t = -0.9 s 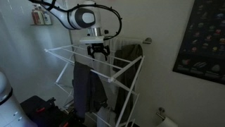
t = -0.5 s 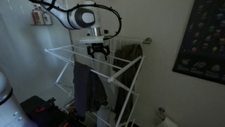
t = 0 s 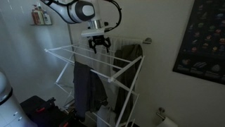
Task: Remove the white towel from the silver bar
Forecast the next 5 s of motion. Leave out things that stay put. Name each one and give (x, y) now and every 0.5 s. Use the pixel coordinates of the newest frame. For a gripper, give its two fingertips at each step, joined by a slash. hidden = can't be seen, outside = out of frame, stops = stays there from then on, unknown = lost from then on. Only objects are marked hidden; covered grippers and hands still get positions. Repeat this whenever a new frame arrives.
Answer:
white towel: (112, 61) (112, 61) (112, 61) (112, 61) (112, 61) (112, 61) (112, 61) (111, 59) (107, 56) (103, 50) (99, 44)
gripper: (108, 52)/(96, 53) (112, 38)/(101, 41) (116, 33)/(107, 38) (119, 36)/(111, 41) (120, 38)/(116, 40) (118, 38)/(117, 39) (117, 38)/(116, 38) (111, 32)/(111, 33) (104, 26)/(104, 26) (93, 13)/(92, 13) outside

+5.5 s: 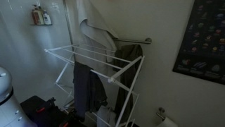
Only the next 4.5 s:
white towel: (96, 40) (91, 35) (85, 36) (78, 42) (73, 45) (64, 48) (55, 51) (48, 54) (56, 61) (63, 61)
gripper: outside outside outside (40, 21)/(39, 20) (30, 33)/(29, 32) (17, 44)/(16, 44) (0, 49)/outside outside outside outside

